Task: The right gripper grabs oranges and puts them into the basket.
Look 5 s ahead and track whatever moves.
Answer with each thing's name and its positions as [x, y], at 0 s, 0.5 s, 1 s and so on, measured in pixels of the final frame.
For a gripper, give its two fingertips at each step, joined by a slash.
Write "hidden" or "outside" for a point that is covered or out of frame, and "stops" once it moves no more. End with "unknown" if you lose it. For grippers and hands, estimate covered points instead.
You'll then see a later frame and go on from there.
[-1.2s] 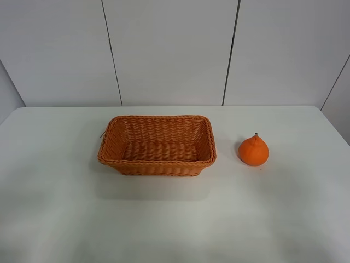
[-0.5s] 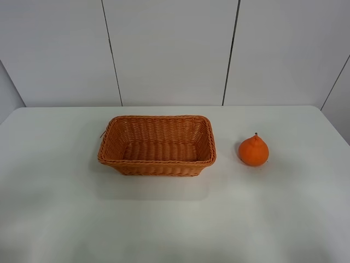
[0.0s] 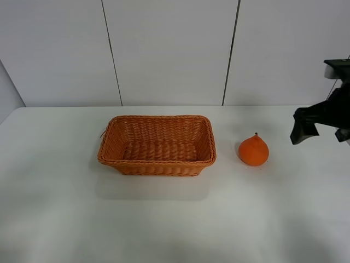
orange with stem: [254, 151] [254, 151] [253, 152] [253, 152] [261, 127] [228, 110] [163, 113] [162, 128] [160, 144] stops
black robot gripper: [294, 144]/[340, 141] [265, 142]/[303, 139] [244, 147]/[276, 145] [248, 152]/[269, 148] [259, 127]/[272, 120] [225, 110]/[237, 103] [162, 113]/[171, 106] [154, 114]/[175, 104] [147, 115]/[179, 102] [205, 87]/[236, 82] [247, 81]/[279, 80]

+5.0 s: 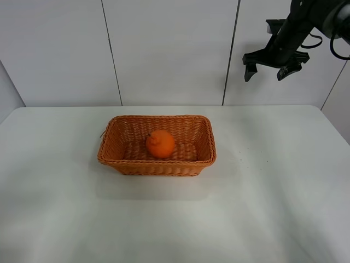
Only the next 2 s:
black robot gripper: [247, 81]/[279, 80] [265, 93]/[304, 91] [301, 135]/[349, 129] outside outside

